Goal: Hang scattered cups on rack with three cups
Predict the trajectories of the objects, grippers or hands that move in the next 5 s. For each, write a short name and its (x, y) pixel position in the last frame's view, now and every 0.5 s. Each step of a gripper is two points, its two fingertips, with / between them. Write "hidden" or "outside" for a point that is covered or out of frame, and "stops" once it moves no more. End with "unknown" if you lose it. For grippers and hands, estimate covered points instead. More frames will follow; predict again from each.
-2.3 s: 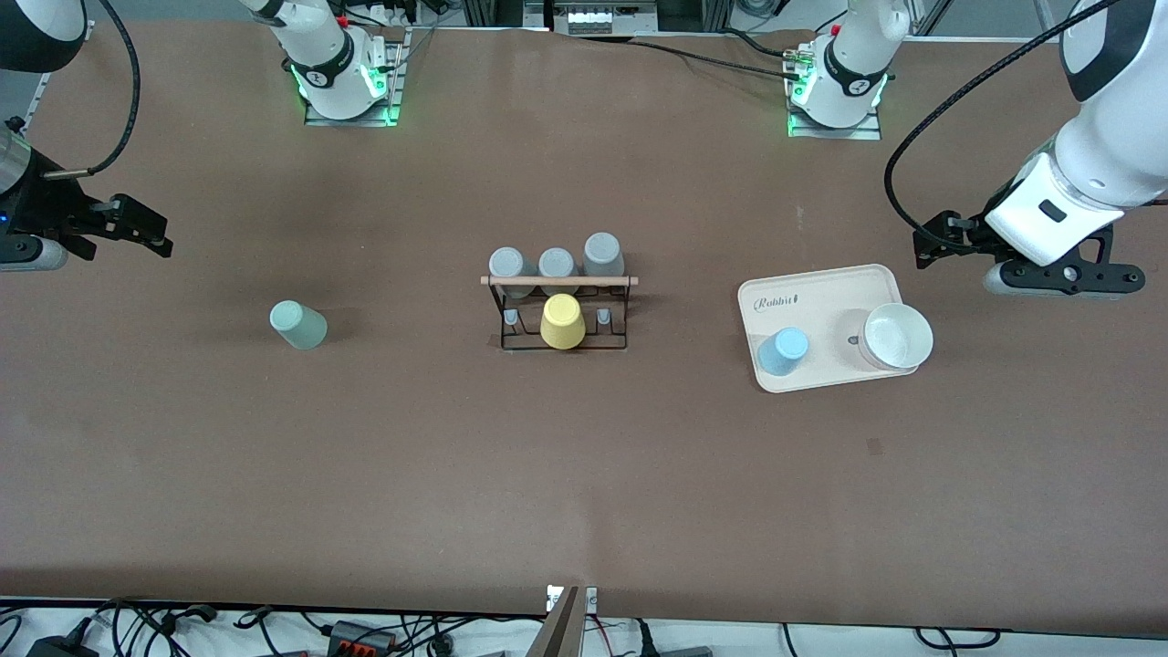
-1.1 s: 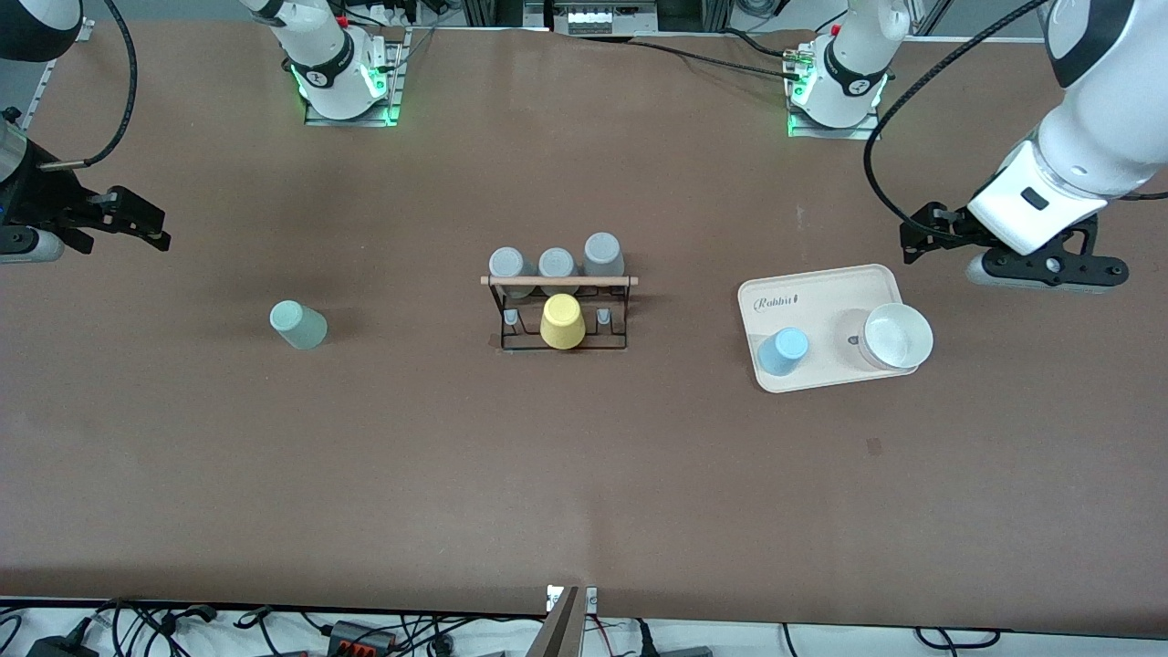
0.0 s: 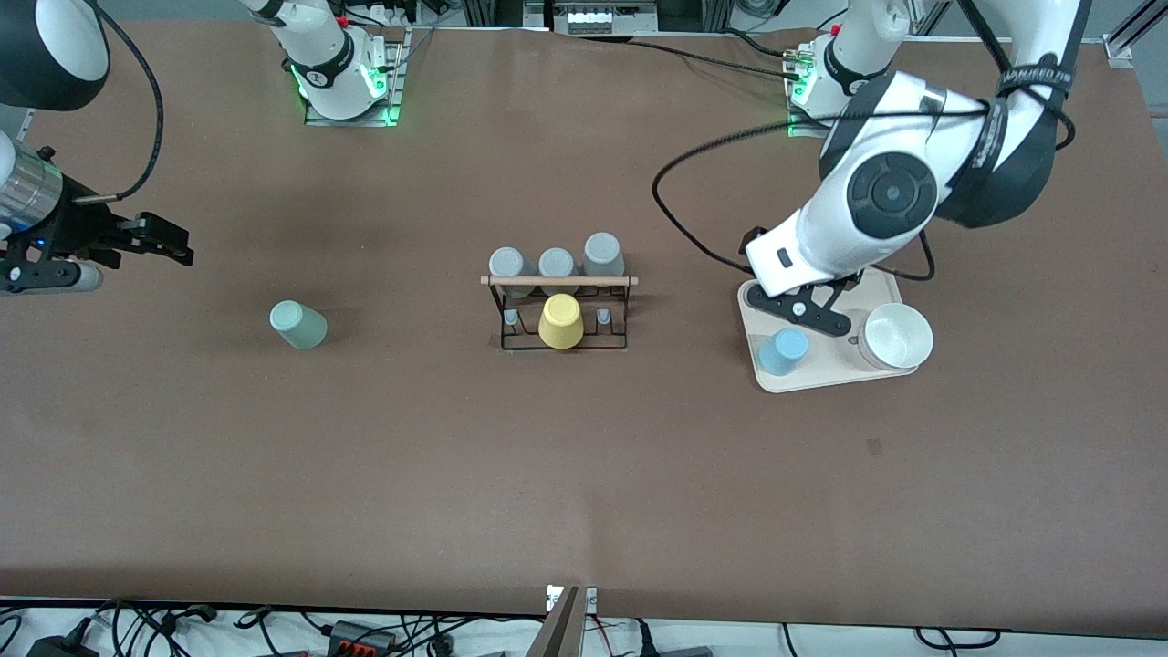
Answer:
light blue cup: (783, 350) (783, 350) hidden hidden (783, 350) (783, 350) hidden (721, 354) (646, 335) (610, 321) hidden
robot's left gripper: (757, 260)/(816, 281) (771, 321)/(824, 333) (764, 328)/(815, 339) (760, 333)/(811, 341) (763, 345)/(813, 353) (770, 345)/(812, 353) (773, 346)/(807, 352) (738, 350)/(774, 359) (634, 318)/(672, 322) (606, 288)/(645, 295) (595, 284)/(633, 292)

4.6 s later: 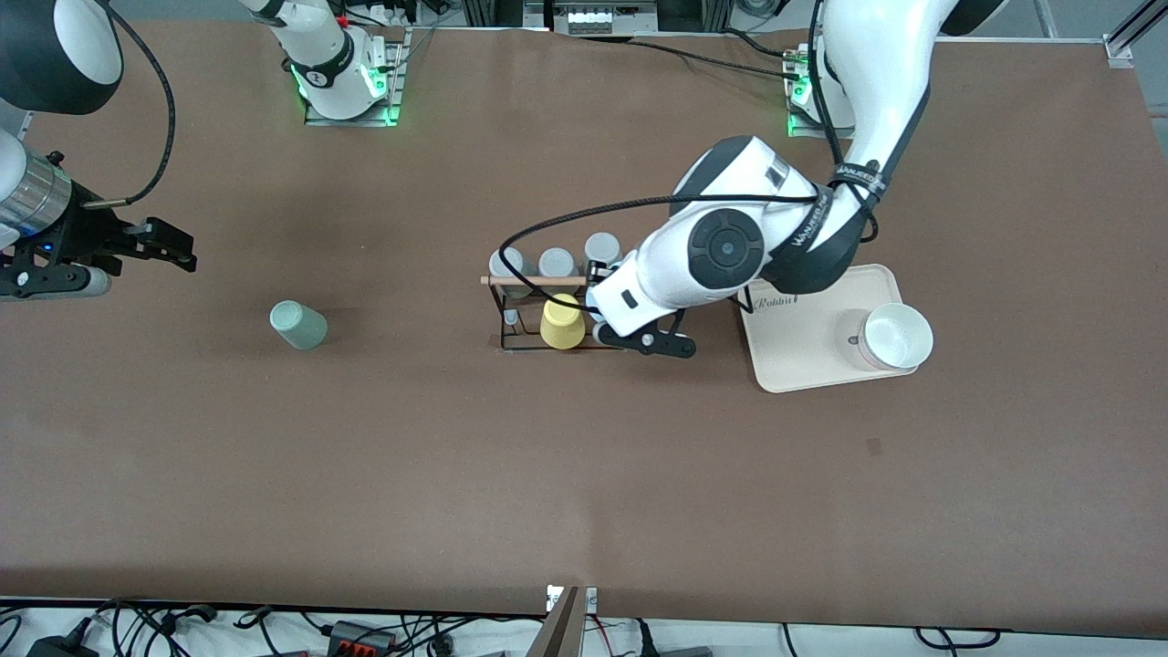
robot's left gripper: (600, 284)/(638, 291) (592, 287)/(631, 296) (597, 298)/(635, 308) (594, 296)/(629, 311) (592, 305)/(625, 323) (598, 314)/(640, 340) (678, 322)/(736, 349) (842, 311)/(912, 326) (892, 288)/(964, 294) (889, 267)/(959, 267) (895, 273)/(966, 272)
robot's right gripper: (122, 269)/(190, 265) (120, 269)/(188, 266) (120, 269)/(188, 266) (122, 270)/(190, 267) (139, 282)/(202, 280) (156, 292)/(218, 289) (160, 293)/(221, 290) (205, 317)/(262, 312) (243, 329)/(294, 325) (260, 321)/(308, 318) (266, 319)/(314, 316)

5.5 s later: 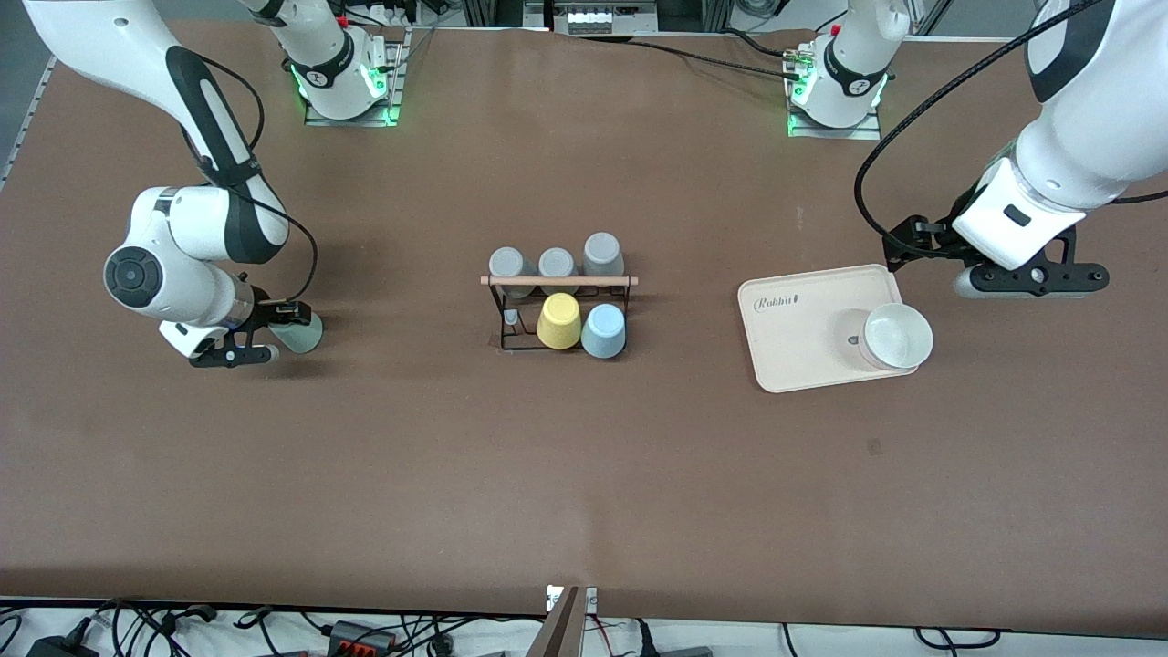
mint green cup: (294, 327) (331, 336) (400, 339) (474, 330) (503, 326) (513, 325) stops
robot's right gripper: (271, 321)/(304, 319) (252, 332)/(289, 327) (376, 327)/(415, 321) (449, 314)/(489, 315) (481, 309)/(519, 311) (489, 308)/(526, 310) (493, 310)/(529, 313) (484, 313)/(537, 319) (431, 328)/(488, 339) (287, 352)/(348, 364) (111, 338)/(181, 344)

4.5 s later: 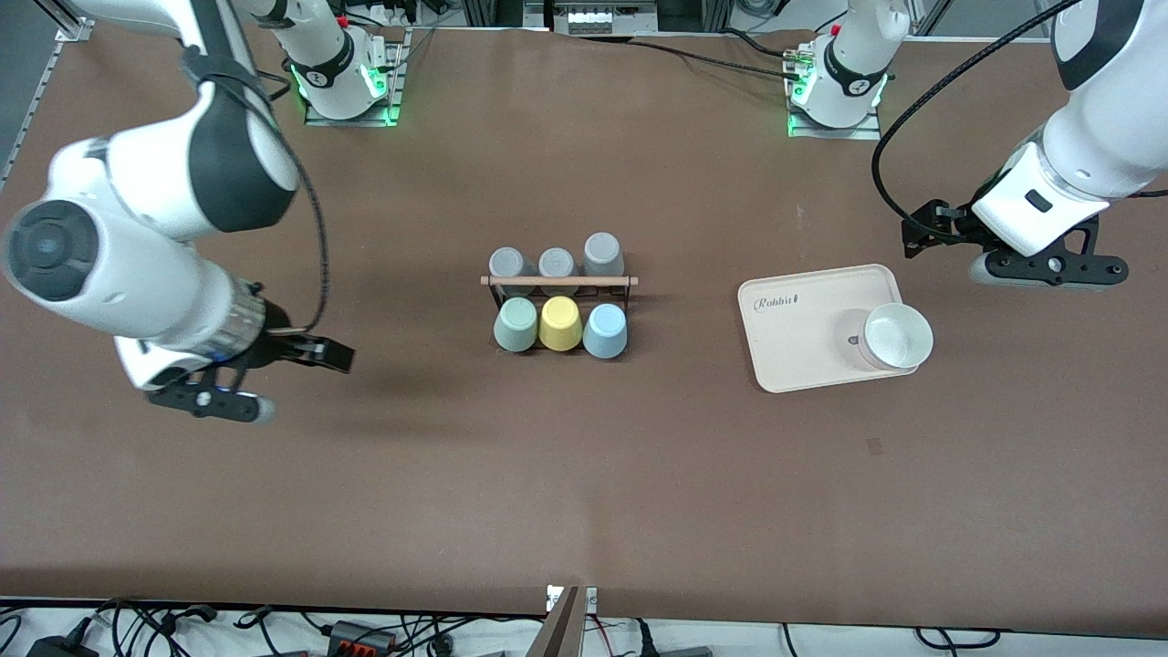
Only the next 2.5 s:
robot's right gripper: (284, 352)/(345, 364) (106, 337)/(176, 343) (48, 318)/(124, 317) (66, 296)/(140, 295) (90, 254)/(160, 252) (91, 254)/(161, 252)

